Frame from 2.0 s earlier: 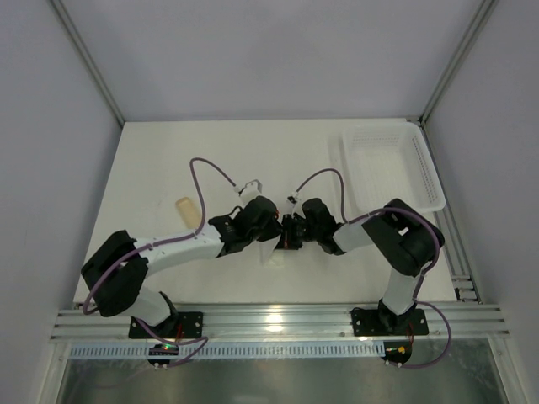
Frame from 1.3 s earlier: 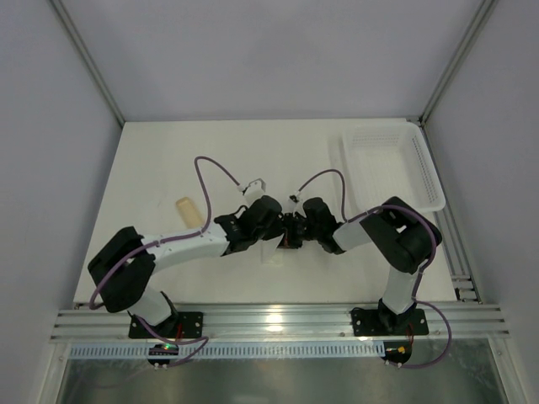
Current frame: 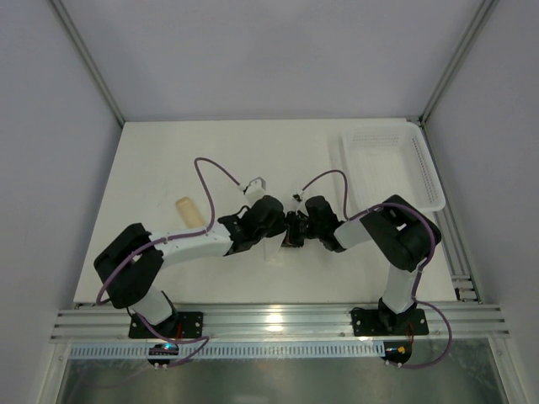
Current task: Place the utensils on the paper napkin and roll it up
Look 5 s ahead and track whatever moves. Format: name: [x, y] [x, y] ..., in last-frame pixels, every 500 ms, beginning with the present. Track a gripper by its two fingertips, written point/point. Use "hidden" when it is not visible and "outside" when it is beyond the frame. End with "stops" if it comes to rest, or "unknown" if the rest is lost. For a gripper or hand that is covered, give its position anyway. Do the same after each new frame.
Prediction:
robot's left gripper: [288, 222]/[288, 222] [288, 222]/[288, 222] [289, 222]/[289, 222] [287, 223]/[287, 223] [283, 233]/[283, 233] [280, 236]/[280, 236] [275, 236]/[275, 236] [276, 236]/[276, 236] [277, 235]/[277, 235] [283, 229]/[283, 229] [289, 231]/[289, 231]
robot's right gripper: [269, 244]/[269, 244] [270, 244]/[270, 244] [271, 243]/[271, 243] [271, 243]/[271, 243] [273, 243]/[273, 243] [276, 244]/[276, 244] [282, 239]/[282, 239] [287, 243]/[287, 243] [284, 245]/[284, 245] [277, 247]/[277, 247] [276, 248]/[276, 248]

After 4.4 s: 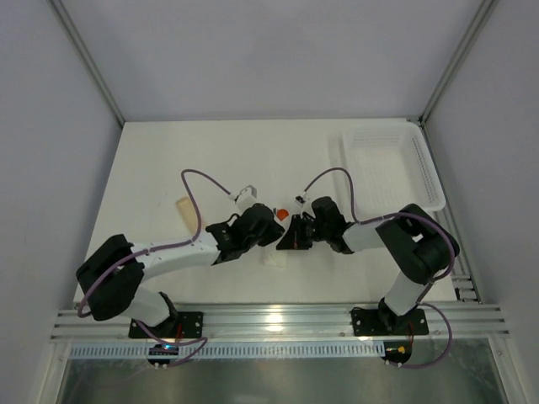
robot's right gripper: [277, 247]/[277, 247] [276, 248]/[276, 248] [276, 247]/[276, 247] [274, 246]/[274, 246] [265, 245]/[265, 245] [268, 244]/[268, 244] [272, 241]/[272, 241] [290, 238]/[292, 238] [286, 225]/[296, 228] [282, 226]/[293, 229] [280, 232]/[288, 234]

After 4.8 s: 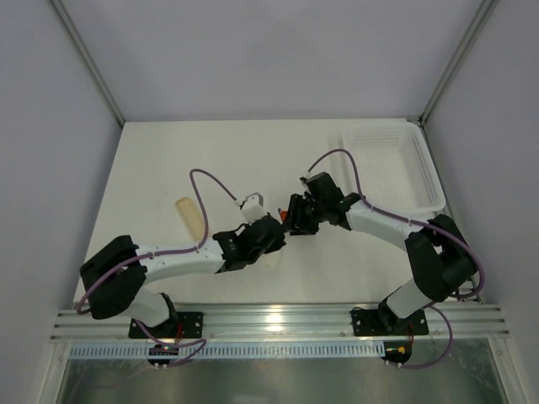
robot's left gripper: [284, 235]/[284, 235] [283, 236]/[283, 236] [284, 236]/[284, 236] [283, 237]/[283, 237] [282, 239]/[282, 239] [280, 239]/[282, 239] [277, 237]/[283, 236] [267, 246]/[268, 246] [272, 265]/[272, 265] [266, 261]/[266, 261] [265, 261]/[265, 261]
robot's right gripper: [280, 231]/[290, 234] [278, 233]/[285, 235] [276, 232]/[280, 233] [276, 233]/[278, 234] [276, 235]/[279, 236] [276, 236]/[276, 236] stops

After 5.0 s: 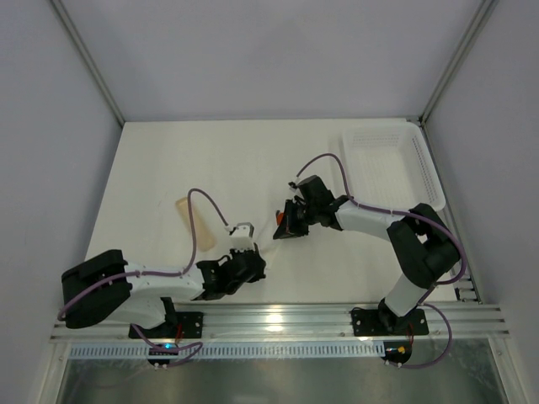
robot's left gripper: [265, 261]/[265, 261] [260, 265]/[260, 265] [255, 267]/[255, 267] [259, 265]/[259, 265] [266, 266]/[266, 266] [267, 263]/[267, 263] [268, 263]/[268, 263] [263, 263]/[263, 263] [257, 267]/[257, 267] [257, 264]/[257, 264] [257, 261]/[257, 261]
robot's right gripper: [274, 238]/[274, 238] [277, 239]/[277, 239] [280, 239]/[280, 239] [281, 239]/[281, 239] [281, 239]/[281, 239] [281, 239]/[281, 239] [281, 239]/[281, 239] [284, 239]/[284, 239] [284, 238]/[284, 238] [279, 236]/[279, 236] [286, 238]/[286, 238]

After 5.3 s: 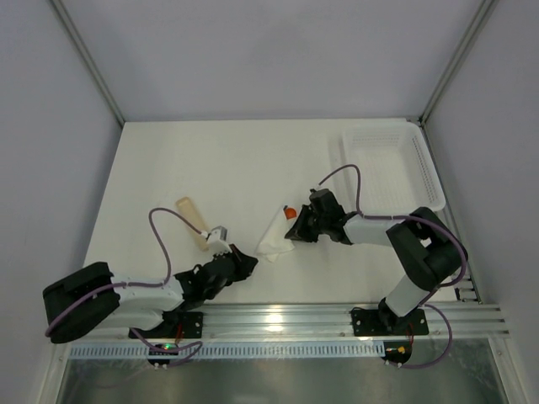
robot's left gripper: [257, 258]/[257, 258] [249, 236]/[249, 236] [260, 251]/[260, 251] [271, 247]/[271, 247] [273, 248]/[273, 248] [273, 253]/[273, 253] [272, 253]/[272, 253] [273, 251]/[273, 251] [271, 249]/[271, 249] stops
robot's right gripper: [286, 236]/[286, 236] [286, 228]/[286, 228] [287, 228]/[287, 228] [287, 228]/[287, 228] [287, 228]/[287, 228] [287, 228]/[287, 228] [287, 228]/[287, 228] [287, 228]/[287, 228] [286, 228]/[286, 228] [289, 226]/[289, 226] [293, 227]/[293, 227]

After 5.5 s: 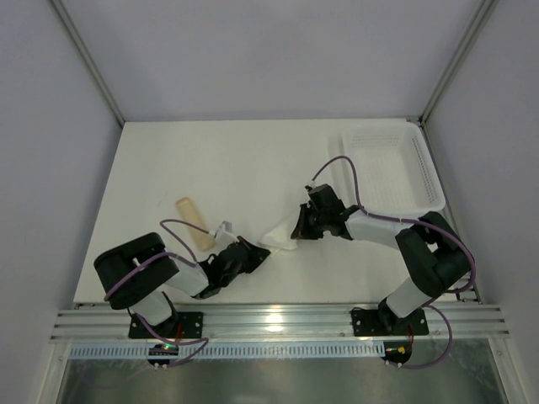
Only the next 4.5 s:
robot's left gripper: [268, 250]/[268, 250] [269, 249]/[269, 249] [268, 249]/[268, 249] [267, 248]/[267, 248] [267, 247]/[267, 247] [267, 247]/[267, 247] [267, 247]/[267, 247] [261, 255]/[261, 255] [258, 232]/[258, 232] [270, 226]/[270, 226]

